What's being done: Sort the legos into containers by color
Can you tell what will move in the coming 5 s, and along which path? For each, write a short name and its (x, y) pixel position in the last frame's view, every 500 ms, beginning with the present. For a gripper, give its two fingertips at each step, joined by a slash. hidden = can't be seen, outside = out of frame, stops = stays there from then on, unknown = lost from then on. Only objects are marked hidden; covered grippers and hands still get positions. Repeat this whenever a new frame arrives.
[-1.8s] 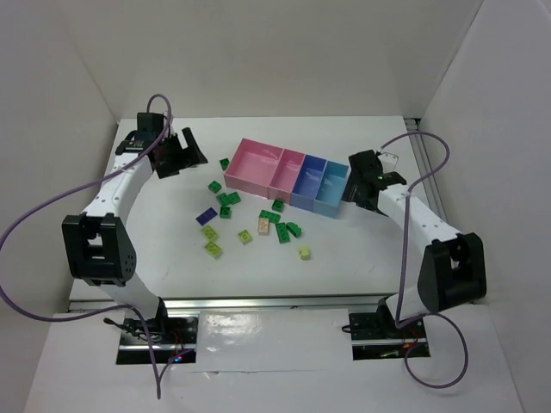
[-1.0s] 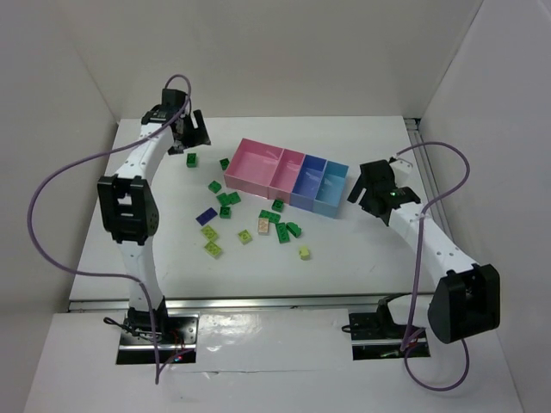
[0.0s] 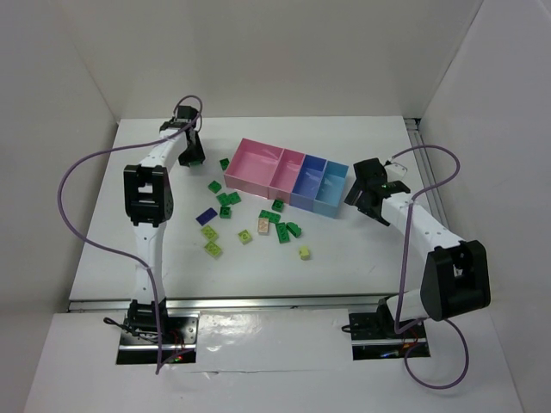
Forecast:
pink and blue compartment tray: (287, 177) (287, 177) (287, 177) (287, 177) (287, 177) (301, 178) (308, 178) stops
small green brick: (191, 160) hidden hidden (267, 168) (266, 168) (276, 171) (282, 173) stops
small green brick: (225, 163) (225, 163) (225, 163) (225, 163) (225, 163) hidden hidden hidden hidden (271, 160) (276, 178)
robot's left gripper: (188, 166)/(198, 163) (191, 166)/(197, 164) (201, 153)/(207, 151) (239, 156)/(259, 154) (216, 146)/(216, 146) (239, 176)/(239, 176) (218, 172)/(238, 171) (219, 164)/(232, 162) (222, 167)/(228, 166) (256, 154)/(262, 154) (242, 161)/(263, 160)
robot's right gripper: (357, 203)/(382, 218) (357, 203)/(382, 218) (358, 204)/(383, 218) (357, 205)/(383, 218) (357, 205)/(383, 218) (355, 206)/(381, 218) (352, 210)/(378, 222) (350, 211)/(376, 223) (352, 204)/(378, 215) (358, 194)/(386, 206) (360, 194)/(388, 206)

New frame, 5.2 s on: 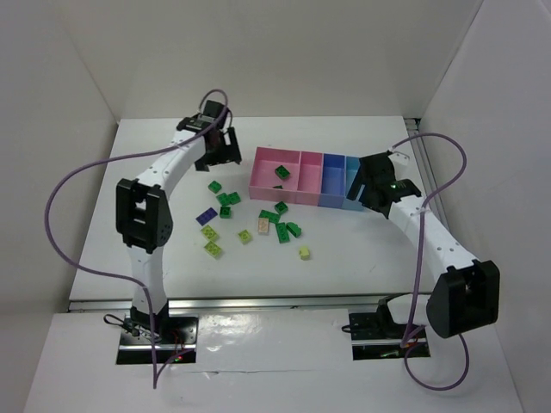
small green brick: (214, 186) (214, 186) (218, 185) (243, 157) (263, 165) (266, 181) stops
small green brick: (225, 212) (225, 212) (225, 212) (225, 212) (225, 212) (225, 212) (225, 211) (226, 199) (263, 168) (276, 165) (276, 165)
robot's left gripper: (210, 170)/(235, 163) (209, 193)/(230, 182) (215, 188)/(218, 186) (240, 156)/(242, 155) (245, 164)/(263, 160) (208, 215)/(233, 212) (217, 214)/(233, 212) (223, 203)/(230, 203) (252, 163)/(272, 160) (220, 186)/(235, 183) (207, 211)/(230, 205)
robot's right gripper: (358, 196)/(386, 208) (353, 199)/(381, 209) (352, 201)/(380, 210) (350, 201)/(378, 211) (354, 197)/(382, 208) (350, 200)/(378, 210) (348, 201)/(376, 210) (348, 203)/(376, 212) (347, 203)/(375, 212) (347, 204)/(375, 213) (343, 207)/(371, 215)

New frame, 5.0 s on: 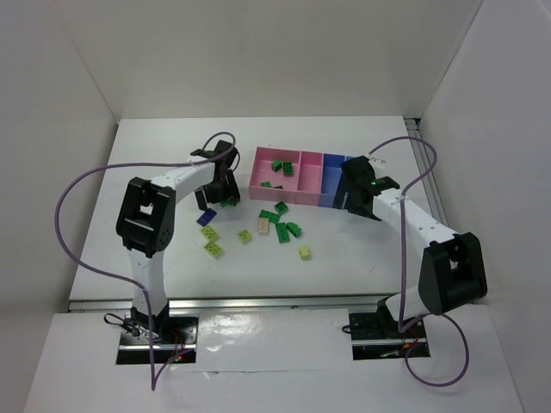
small green brick: (223, 200) (223, 200) (231, 191) (253, 175) (278, 182) (285, 184) stops
small green brick: (233, 200) (234, 189) (235, 188) (235, 188) (235, 188) (235, 188) (238, 177) (251, 167) (276, 182) (271, 182) (271, 182)
robot's left gripper: (208, 210)/(230, 205) (212, 201)/(229, 196) (216, 197)/(222, 196) (256, 160)/(265, 158) (232, 172)/(251, 169) (221, 185)/(242, 182) (228, 186)/(232, 185) (248, 155)/(253, 154) (250, 161)/(272, 159) (223, 195)/(242, 191) (222, 203)/(241, 199)
robot's right gripper: (343, 207)/(371, 215) (343, 206)/(371, 215) (342, 207)/(370, 215) (343, 206)/(371, 214) (344, 203)/(372, 212) (342, 205)/(370, 214) (341, 206)/(369, 214) (327, 207)/(356, 212) (289, 225)/(312, 220) (289, 234)/(302, 230) (290, 218)/(296, 216)

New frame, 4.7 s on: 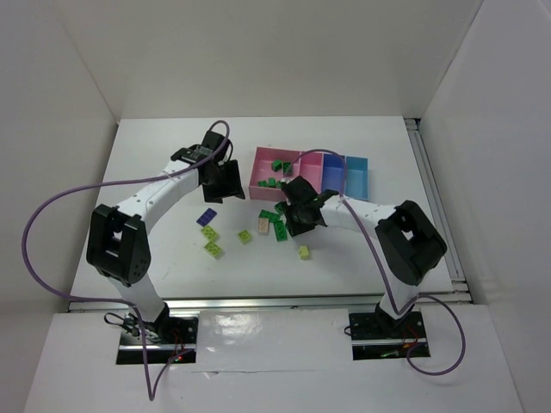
long green brick: (280, 231) (280, 231) (280, 231) (279, 231) (277, 233) (275, 234) (275, 233) hidden hidden (265, 176) (265, 176)
robot's left gripper: (222, 201)/(240, 197) (223, 205)/(241, 202) (221, 208)/(240, 205) (203, 209)/(221, 205) (203, 209)/(221, 205) (203, 209)/(220, 205) (202, 209)/(220, 204) (198, 210)/(221, 204) (195, 211)/(221, 205) (193, 221)/(216, 218) (194, 215)/(199, 214)
robot's right gripper: (292, 232)/(298, 230) (284, 200)/(291, 198) (272, 200)/(293, 195) (266, 229)/(288, 223) (278, 231)/(282, 229) (269, 227)/(287, 221) (271, 240)/(281, 236) (275, 222)/(285, 219) (264, 167)/(287, 164) (292, 193)/(317, 191) (297, 196)/(322, 195)

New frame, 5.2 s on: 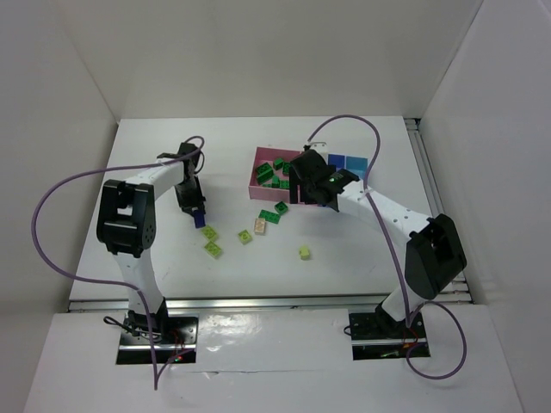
dark blue brick: (199, 218) (265, 176) (300, 170) (305, 177) (307, 182) hidden (307, 182) (307, 182) hidden (307, 182) (307, 182)
small lime brick: (304, 253) (304, 253) (304, 253) (304, 253) (304, 253) hidden hidden (336, 180) (330, 178) stops
robot's left gripper: (194, 215)/(200, 213) (255, 169)/(260, 169) (298, 165)/(303, 164) (300, 165)/(318, 162) (270, 139)/(288, 136) (222, 172)/(241, 168) (194, 208)/(218, 201) (182, 223)/(206, 214) (172, 215)/(195, 205) (161, 219)/(182, 206) (162, 220)/(183, 207)
robot's right gripper: (298, 196)/(323, 195) (323, 194)/(349, 200) (346, 204)/(371, 216) (325, 224)/(352, 229) (294, 253)/(317, 250) (299, 241)/(307, 239) (317, 168)/(325, 169) (328, 171)/(343, 174) (278, 191)/(298, 186) (236, 242)/(256, 229) (239, 249)/(256, 237)

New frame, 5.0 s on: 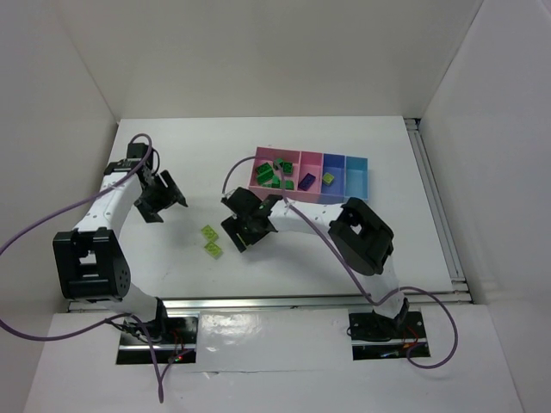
small lime brick: (244, 237) hidden hidden hidden (335, 187) (335, 187) (335, 187) hidden (335, 187) stops
long lime brick: (213, 250) (213, 250) (213, 250) (213, 250) hidden hidden hidden hidden (335, 178) (337, 173) (337, 172)
robot's left gripper: (162, 220)/(183, 207) (163, 221)/(183, 208) (163, 222)/(183, 209) (163, 222)/(184, 209) (157, 223)/(177, 208) (150, 220)/(170, 205) (151, 220)/(170, 204) (160, 213)/(179, 198) (161, 212)/(181, 197) (147, 212)/(168, 196) (132, 215)/(153, 197)
robot's right gripper: (239, 249)/(256, 237) (245, 233)/(254, 227) (330, 180)/(340, 182) (323, 174)/(348, 181) (230, 242)/(251, 227) (214, 266)/(229, 247) (209, 249)/(216, 242) (306, 186)/(316, 185) (321, 167)/(345, 172) (240, 207)/(265, 197) (194, 242)/(215, 226)

